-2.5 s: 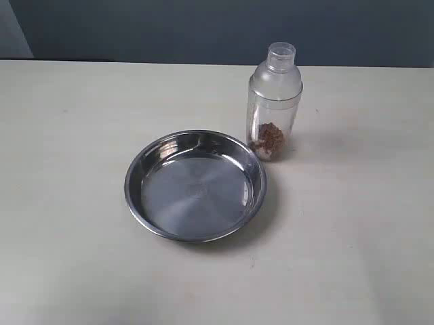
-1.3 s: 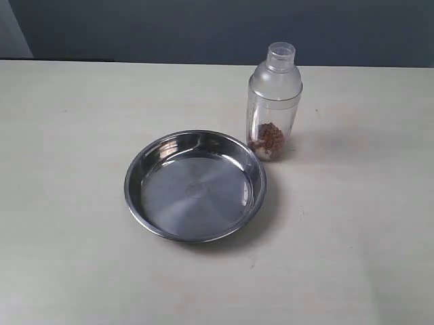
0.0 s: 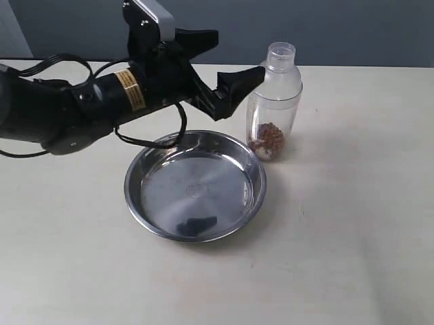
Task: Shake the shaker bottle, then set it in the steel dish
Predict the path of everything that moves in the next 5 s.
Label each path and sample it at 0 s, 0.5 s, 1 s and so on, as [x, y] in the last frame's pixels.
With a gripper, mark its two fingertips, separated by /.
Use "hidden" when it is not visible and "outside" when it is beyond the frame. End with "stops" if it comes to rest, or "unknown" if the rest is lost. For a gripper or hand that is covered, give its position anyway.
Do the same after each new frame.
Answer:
clear plastic shaker bottle: [274, 102] [274, 102] [274, 102] [274, 101] [274, 98] [275, 97] [276, 97] [267, 79] [246, 37] [217, 17] [188, 5]
robot's left gripper: [222, 29]/[269, 61] [253, 55]/[290, 84] [254, 80]/[285, 109] [264, 79]/[293, 108] [273, 83]/[301, 112] [284, 83]/[312, 113] [284, 86]/[309, 110] [285, 87]/[308, 111] [264, 24]/[290, 50] outside/[259, 14] [209, 57]/[253, 85]

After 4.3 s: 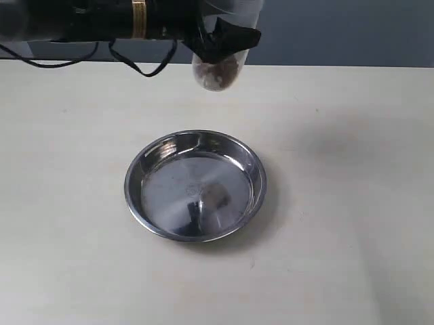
clear plastic shaker bottle: [229, 22] [200, 10] [178, 15] [186, 79] [194, 108] [196, 89] [197, 57] [196, 77] [186, 107] [178, 101] [178, 90]
robot's left gripper: outside/[273, 31] [208, 37]/[251, 66] [188, 29]/[238, 50] [185, 39]/[235, 60] [203, 39]/[253, 55] [194, 92]/[240, 107] [197, 25]/[251, 37] [202, 73]/[249, 85] [146, 75]/[194, 80] [190, 94]/[238, 119] [167, 85]/[215, 97]

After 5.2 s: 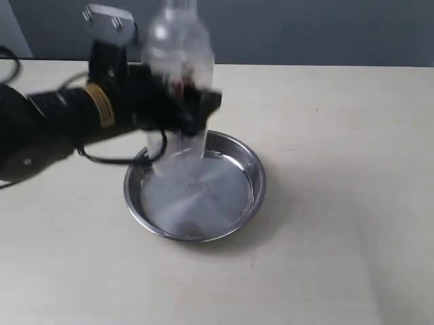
clear plastic shaker bottle: [178, 83] [201, 92] [205, 76] [205, 53] [205, 39] [203, 60] [197, 61] [187, 99] [193, 77] [194, 48] [193, 109]
robot's left gripper: [177, 75]/[225, 86] [205, 32]/[257, 43] [202, 99]/[248, 114] [199, 51]/[250, 63] [201, 81]/[248, 95] [203, 49]/[254, 59] [193, 90]/[239, 103] [192, 36]/[244, 48] [194, 55]/[245, 70] [193, 64]/[243, 76] [189, 99]/[236, 114]

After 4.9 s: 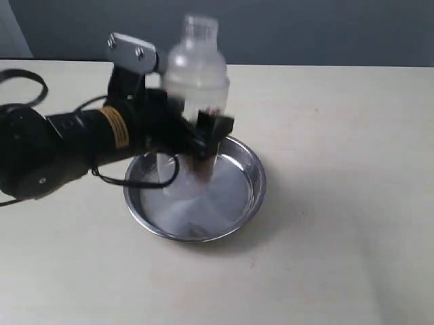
clear plastic shaker bottle: [193, 108] [192, 113] [198, 62] [197, 80] [197, 83] [201, 43] [209, 91] [211, 125] [209, 127] [205, 125] [197, 126]
robot's left gripper: [191, 96]/[238, 110] [191, 89]/[238, 103] [197, 42]/[249, 55] [196, 84]/[243, 98] [194, 105]/[240, 119] [200, 4]/[254, 20] [207, 79]/[251, 95] [207, 113]/[247, 127] [200, 114]/[241, 127] [198, 114]/[238, 127] [191, 117]/[231, 128]

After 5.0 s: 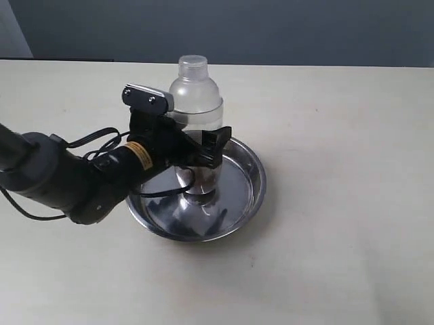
clear plastic shaker bottle: [196, 126] [205, 133] [203, 136] [200, 138] stops
robot's left gripper: [190, 118]/[231, 128] [198, 120]/[238, 135] [193, 130]/[235, 149] [193, 103]/[238, 122] [170, 44]/[224, 65] outside outside outside outside outside outside

